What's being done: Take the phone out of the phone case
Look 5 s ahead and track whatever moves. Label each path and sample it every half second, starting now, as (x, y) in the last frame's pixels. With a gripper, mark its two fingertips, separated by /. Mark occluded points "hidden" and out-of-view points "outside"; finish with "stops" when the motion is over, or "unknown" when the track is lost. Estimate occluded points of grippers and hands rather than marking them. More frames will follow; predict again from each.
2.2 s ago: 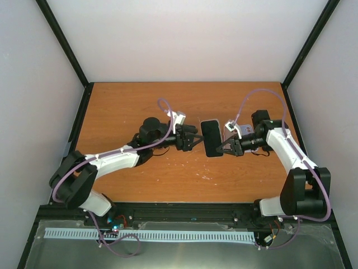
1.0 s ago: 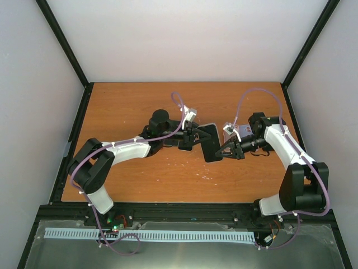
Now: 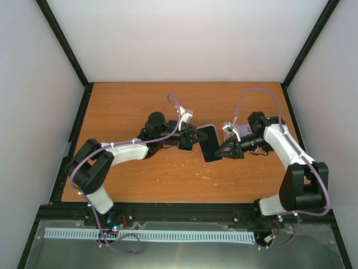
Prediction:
black smartphone: (209, 143) (203, 142) (202, 144) (201, 145) (200, 146) (198, 148) (197, 150) (197, 150) (196, 149) (194, 147) (195, 144)
clear phone case with white ring: (209, 143) (203, 142) (202, 144) (201, 145) (200, 146) (198, 148) (197, 150) (197, 150) (196, 149) (194, 147) (195, 144)
robot's left gripper: (207, 135)/(208, 136) (202, 134)/(202, 135) (201, 134)/(201, 135) (201, 135)/(200, 136) (200, 136)/(200, 137) (199, 139)/(198, 140) (198, 142)/(198, 142) (199, 141)/(198, 142) (198, 143)/(197, 143) (196, 138)/(196, 139) (197, 136)/(197, 137)
robot's right gripper: (215, 154)/(215, 152) (221, 158)/(222, 147) (217, 171)/(216, 160) (212, 171)/(211, 162) (210, 167)/(209, 165) (208, 170)/(207, 168) (206, 172)/(206, 169) (206, 171)/(206, 168) (205, 169)/(204, 166) (202, 163)/(202, 161) (202, 148)/(204, 143)

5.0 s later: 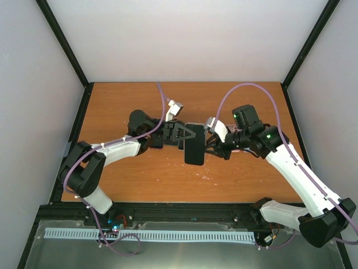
black smartphone: (195, 144) (196, 142) (197, 142) (205, 140) (215, 139) (224, 142) (226, 145) (227, 145) (228, 144) stops
clear phone case with white ring: (195, 144) (196, 142) (197, 142) (205, 140) (215, 139) (224, 142) (227, 145) (227, 145) (229, 144) stops
robot's left gripper: (197, 136)/(197, 137) (198, 135)/(197, 135) (199, 134)/(198, 134) (203, 132)/(201, 133) (201, 122)/(204, 124) (210, 142)/(219, 147) (225, 150)/(234, 157) (222, 148)/(230, 155) (223, 150)/(230, 157) (221, 149)/(227, 154) (224, 150)/(225, 151)
robot's right gripper: (202, 148)/(204, 144) (200, 144)/(204, 140) (197, 142)/(199, 140) (201, 139)/(202, 138) (222, 137)/(223, 137) (228, 144)/(229, 144) (227, 146)/(228, 147) (228, 147)/(229, 147) (230, 146)/(231, 147) (229, 145)/(230, 145) (230, 143)/(230, 144)

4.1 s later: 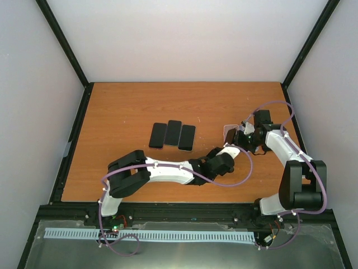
black smartphone: (228, 143) (228, 143) (228, 143) (227, 141) (223, 137) (213, 125) (207, 127) (206, 132) (203, 137) (193, 136) (191, 138)
clear phone case with white ring: (229, 143) (229, 143) (229, 143) (229, 142) (229, 139) (235, 131) (246, 132) (248, 129) (250, 127) (250, 128) (247, 128)
black smartphone with purple edge: (158, 135) (158, 135) (158, 135) (158, 135) (158, 135) (158, 135) (158, 135) (158, 135) (157, 135) (151, 134) (148, 134)
black smartphone: (173, 133) (173, 133) (173, 133) (173, 133) (173, 133) (173, 133) (173, 133) (173, 133) (172, 133) (165, 132) (163, 131)
black smartphone: (187, 137) (187, 137) (187, 137) (187, 137) (187, 137) (187, 137) (187, 137) (187, 137) (186, 137) (179, 137) (177, 136)
robot's left gripper: (222, 149)/(229, 157) (223, 150)/(226, 154) (223, 150)/(224, 151) (219, 147)/(220, 148) (215, 144)/(217, 145) (208, 133)/(209, 133) (204, 138)/(205, 138) (208, 145)/(209, 145) (203, 145)/(204, 146) (193, 145)/(194, 146) (196, 147)/(202, 151)
robot's right gripper: (230, 146)/(231, 146) (229, 144)/(230, 145) (230, 144)/(230, 144) (229, 143)/(229, 144) (228, 143)/(229, 143) (235, 134)/(236, 134) (245, 135)/(246, 136) (250, 131)/(251, 131) stops

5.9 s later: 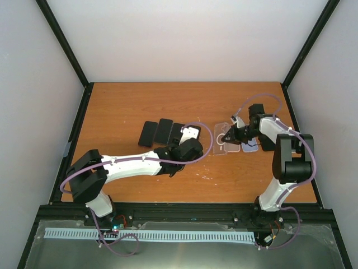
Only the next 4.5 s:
clear phone case with white ring: (222, 138) (216, 141) stops
robot's left gripper: (182, 140)/(198, 145) (182, 141)/(198, 146) (183, 140)/(199, 145) (183, 140)/(199, 145) (183, 140)/(199, 145) (177, 134)/(193, 138) (147, 114)/(166, 117) (130, 113)/(149, 114) (106, 105)/(127, 103) (95, 92)/(120, 90)
robot's right gripper: (222, 140)/(222, 141) (215, 142)/(217, 143) (216, 141)/(217, 142) (215, 139)/(217, 140) (218, 136)/(224, 138) (224, 131)/(231, 131) (241, 114)/(252, 113) (238, 116)/(256, 115) (255, 99)/(278, 101) (261, 86)/(286, 87)

